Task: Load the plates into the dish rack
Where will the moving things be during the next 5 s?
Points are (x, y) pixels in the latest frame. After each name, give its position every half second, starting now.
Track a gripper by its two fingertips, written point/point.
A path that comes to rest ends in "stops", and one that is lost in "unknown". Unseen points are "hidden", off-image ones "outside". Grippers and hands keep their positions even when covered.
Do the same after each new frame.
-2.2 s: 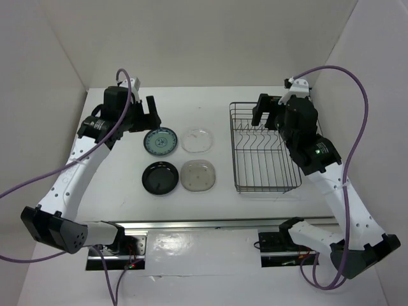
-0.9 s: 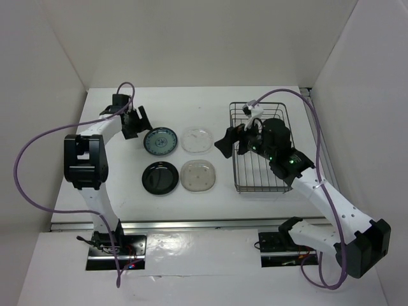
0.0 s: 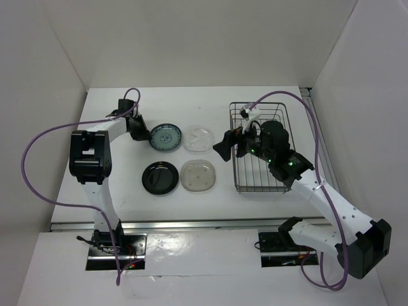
blue patterned plate: (165, 137) (156, 120) (157, 112) (178, 121) (187, 122) (216, 114) (254, 110) (257, 119) (249, 128) (244, 132) (244, 132)
robot's left gripper: (149, 139)/(150, 138) (147, 135)/(148, 135) (134, 100)/(135, 100) (161, 114)/(161, 114) (168, 114)/(169, 114) (151, 111)/(168, 110) (140, 119)/(159, 114) (137, 121)/(156, 115) (138, 122)/(157, 116) (153, 126)/(170, 121) (173, 140)/(186, 137)
robot's right gripper: (213, 146)/(231, 135) (213, 146)/(230, 135) (204, 145)/(220, 135) (203, 122)/(215, 110) (199, 120)/(201, 118) (227, 109)/(228, 109) (268, 116)/(269, 116) (269, 120)/(270, 120) (259, 124)/(262, 124) (249, 125)/(266, 127) (246, 118)/(269, 121)

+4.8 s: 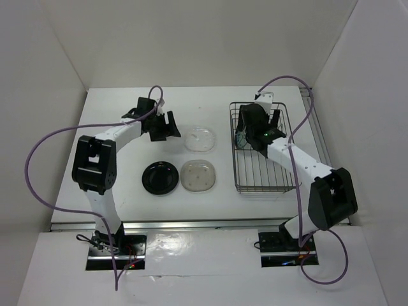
clear glass plate: (200, 140) (200, 140) (200, 140) (193, 123) (197, 113) (201, 120) (229, 113) (269, 109) (265, 120) (258, 126) (251, 133)
robot's left gripper: (166, 139)/(180, 135) (180, 137)/(190, 135) (183, 139)/(186, 139) (175, 129)/(175, 129) (181, 112)/(181, 112) (186, 117)/(186, 117) (167, 112)/(184, 110) (162, 114)/(181, 113) (159, 114)/(178, 112) stops
robot's right gripper: (247, 122)/(269, 125) (245, 117)/(267, 121) (242, 118)/(265, 121) (231, 123)/(251, 123) (214, 121)/(229, 117) (216, 119)/(216, 119) (252, 104)/(252, 104) (286, 113)/(286, 113) (280, 121)/(280, 121) (270, 124)/(270, 124) (258, 122)/(280, 127)

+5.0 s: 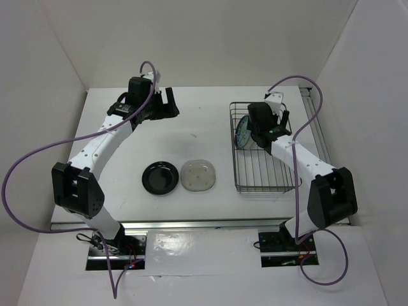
black plate: (160, 178) (160, 178) (160, 178) (161, 177) (164, 174) (165, 168) (165, 152) (182, 153) (189, 150) (248, 116) (279, 108)
robot's left gripper: (159, 113)/(178, 112) (154, 120)/(174, 117) (138, 189)/(155, 177) (141, 194)/(154, 182) (147, 185)/(153, 179) (151, 177)/(151, 177) (144, 155)/(144, 155) (165, 153)/(165, 153) (163, 155)/(171, 155) (160, 158)/(175, 155) (163, 166)/(179, 162)
robot's right gripper: (258, 122)/(279, 127) (263, 119)/(285, 126) (244, 123)/(266, 126) (225, 130)/(247, 129) (226, 129)/(248, 128) (228, 129)/(249, 128) (211, 134)/(228, 128) (195, 151)/(206, 139) (196, 151)/(197, 150) (256, 112)/(257, 112) (291, 115)/(293, 115)

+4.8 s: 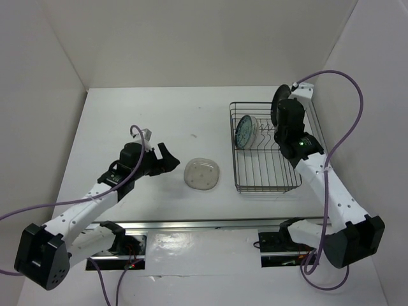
black plate: (281, 106) (274, 113) (268, 118) (262, 128) (259, 133) stops
smoky gray glass plate: (201, 174) (201, 174) (201, 174) (201, 174) (201, 174) (201, 174) (202, 173) (202, 158) (200, 158) (199, 157) (212, 143)
robot's left gripper: (162, 164)/(178, 161) (162, 165)/(178, 161) (161, 165)/(177, 161) (161, 165)/(177, 161) (166, 168)/(182, 164) (180, 168)/(192, 166) (189, 168)/(189, 168) (185, 150)/(185, 150) (185, 153)/(185, 153) (184, 151)/(184, 151) (177, 149)/(191, 149)
robot's right gripper: (289, 112)/(290, 112) (283, 119)/(285, 119) (277, 121)/(278, 121) (271, 124)/(277, 125) (267, 123)/(286, 127) (275, 111)/(296, 117) (267, 112)/(289, 117) (214, 139)/(228, 130) (203, 154)/(214, 144) (207, 149)/(213, 144) (213, 145)/(214, 144)

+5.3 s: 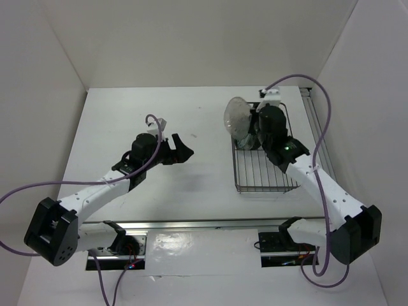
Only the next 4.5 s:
smoky gray glass plate: (238, 119) (284, 109) (284, 115) (278, 120) (272, 123) (268, 129) (265, 133) stops
robot's left gripper: (177, 152)/(193, 151) (179, 154)/(195, 153) (183, 154)/(197, 154) (184, 153)/(198, 153) (184, 153)/(198, 153) (184, 153)/(198, 154) (184, 153)/(198, 154) (180, 153)/(196, 152) (154, 138)/(175, 134) (126, 145)/(150, 143)
robot's right gripper: (251, 117)/(252, 116) (307, 108)/(308, 109) (296, 116)/(297, 117) (290, 119)/(291, 120) (281, 124)/(282, 124) (278, 126)/(284, 127) (271, 124)/(290, 128) (270, 109)/(293, 116) (268, 121)/(293, 126) (272, 130)/(298, 135)

